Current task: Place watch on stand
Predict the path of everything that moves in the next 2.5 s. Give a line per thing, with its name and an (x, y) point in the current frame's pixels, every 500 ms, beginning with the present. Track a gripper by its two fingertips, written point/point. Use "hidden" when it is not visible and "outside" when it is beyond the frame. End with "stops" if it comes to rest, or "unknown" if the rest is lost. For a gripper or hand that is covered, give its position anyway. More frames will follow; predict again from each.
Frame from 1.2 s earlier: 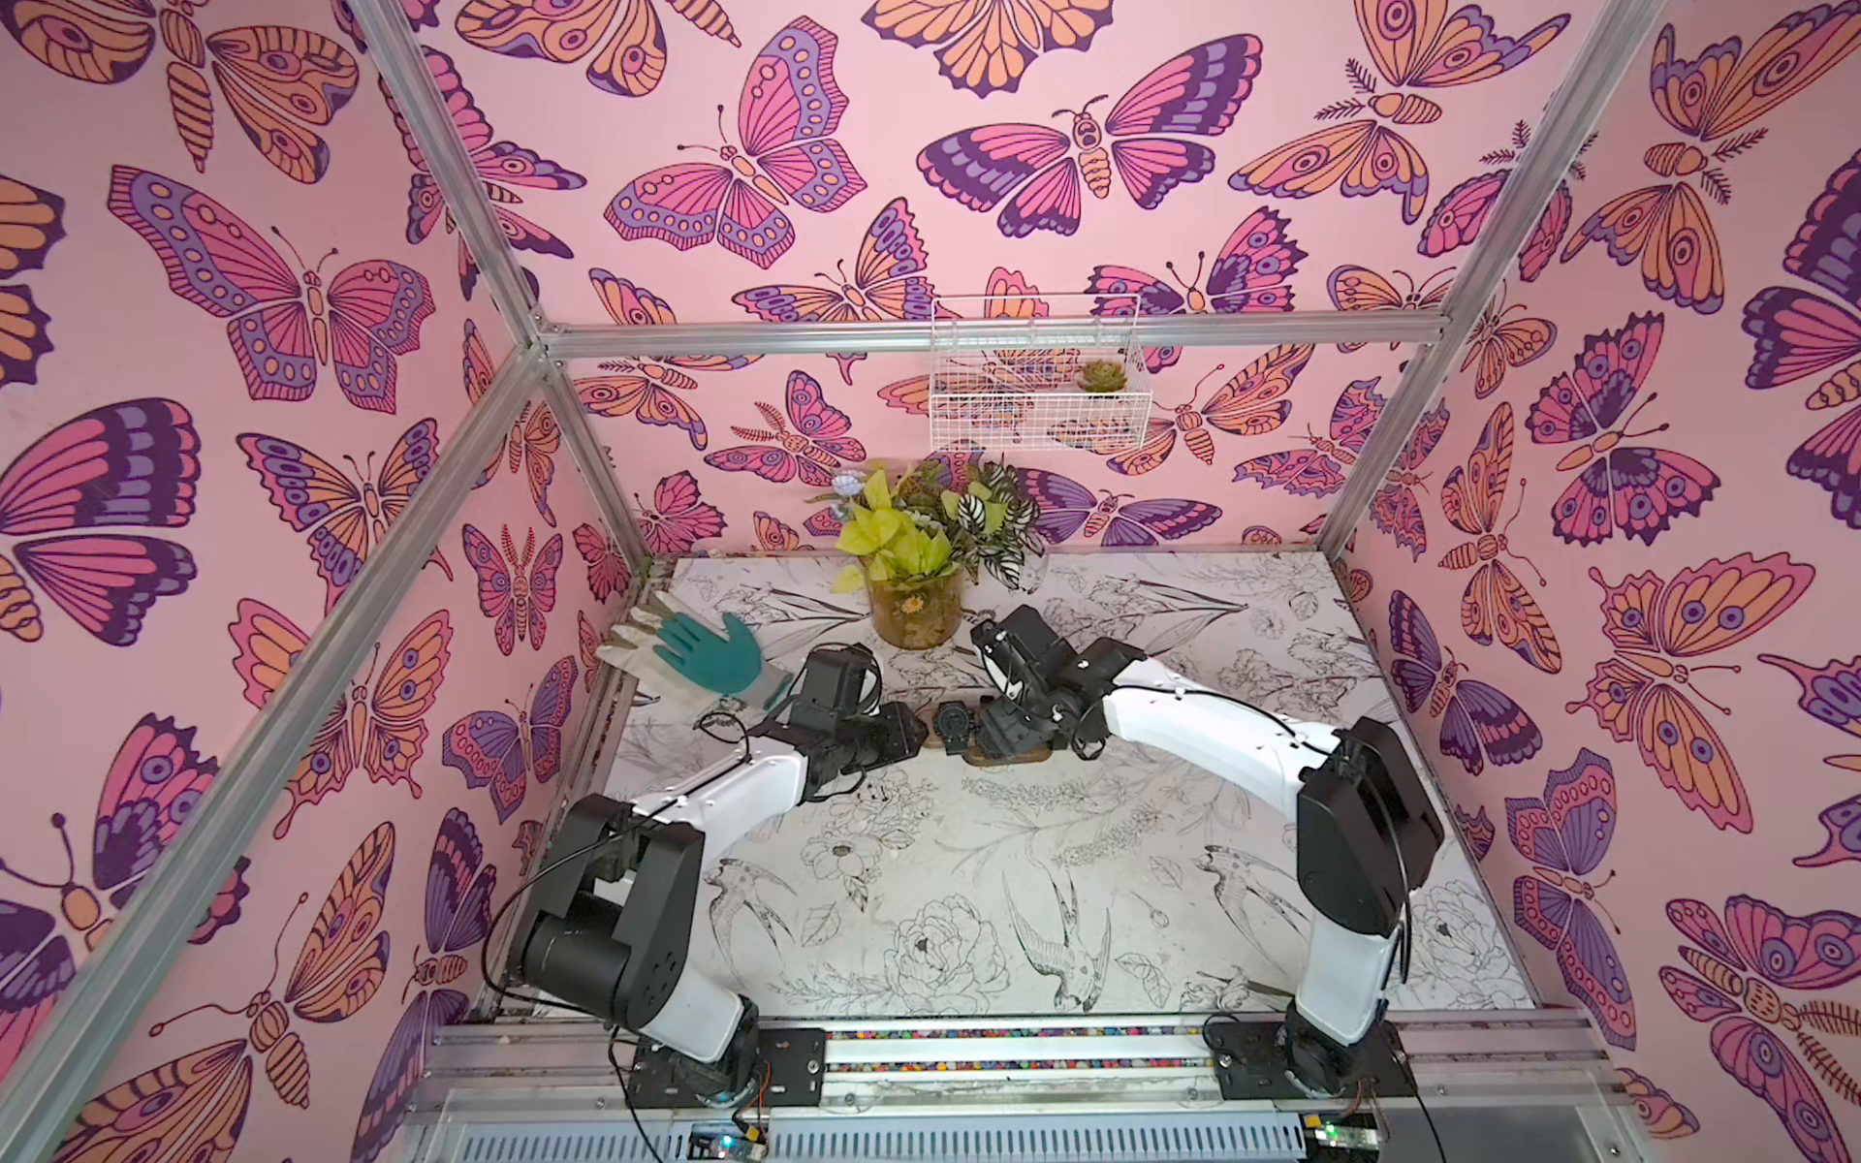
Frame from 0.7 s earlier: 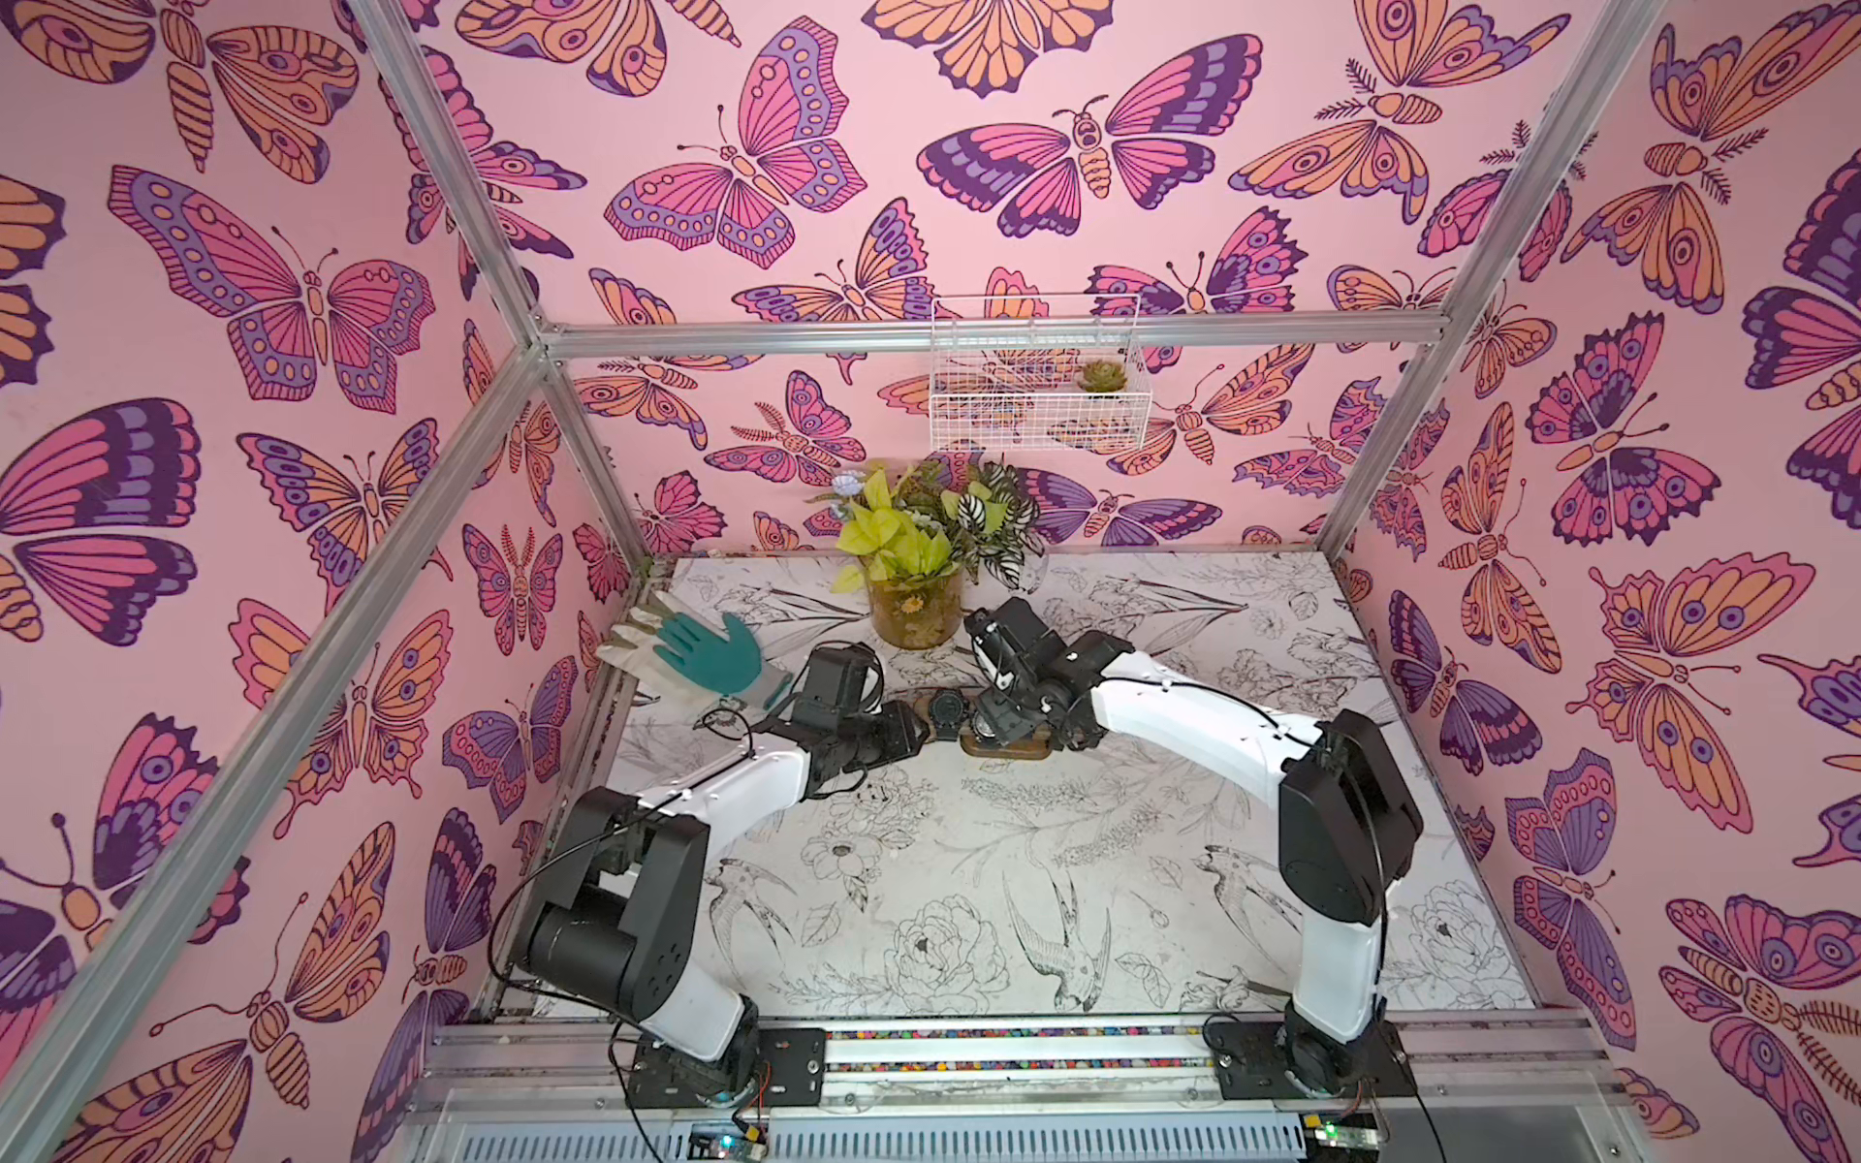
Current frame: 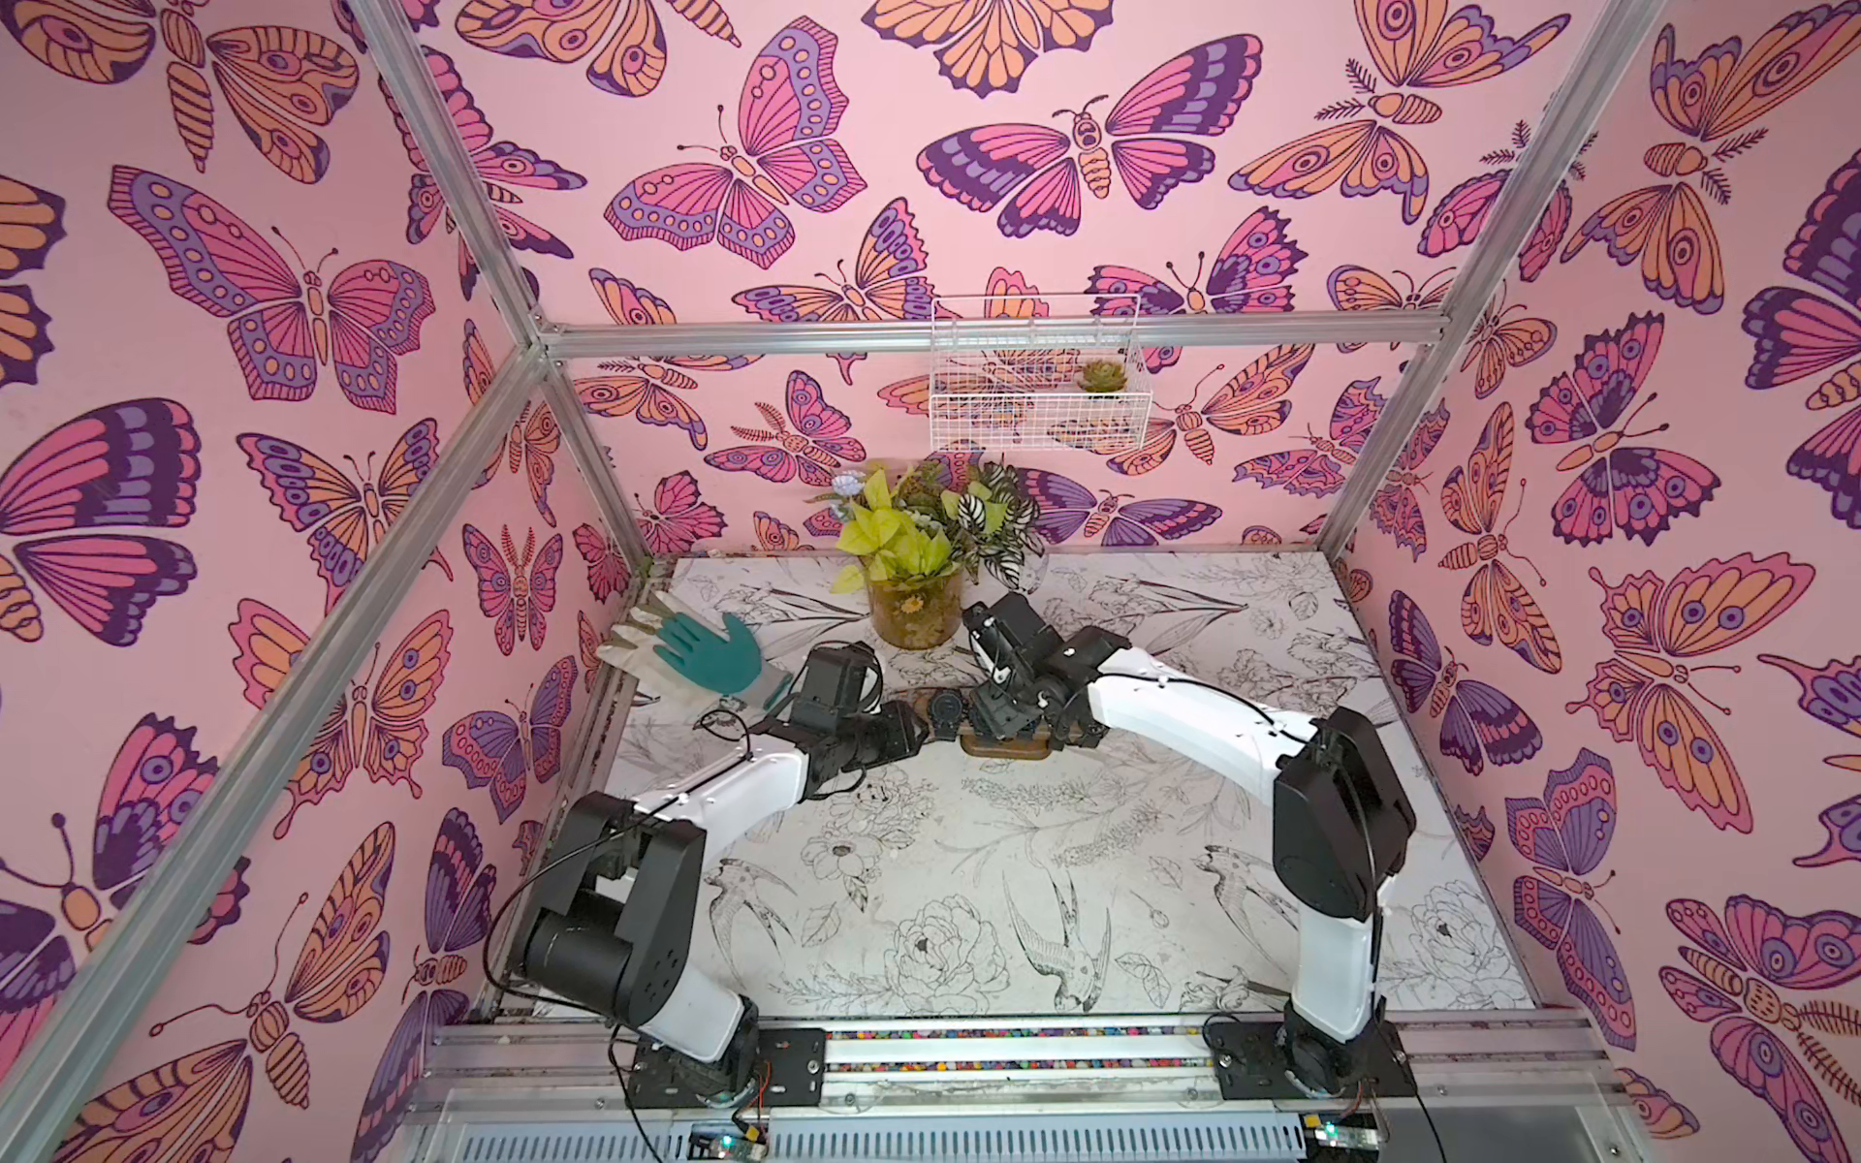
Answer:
robot's left gripper: (905, 736)/(928, 730) (808, 732)/(875, 716) (706, 737)/(784, 722) (715, 742)/(788, 735) (714, 714)/(784, 706) (714, 716)/(784, 708)
robot's right gripper: (988, 704)/(1030, 677) (1101, 674)/(1166, 659) (1241, 721)/(1319, 741) (1232, 720)/(1308, 734) (1204, 717)/(1276, 722) (1217, 706)/(1289, 715)

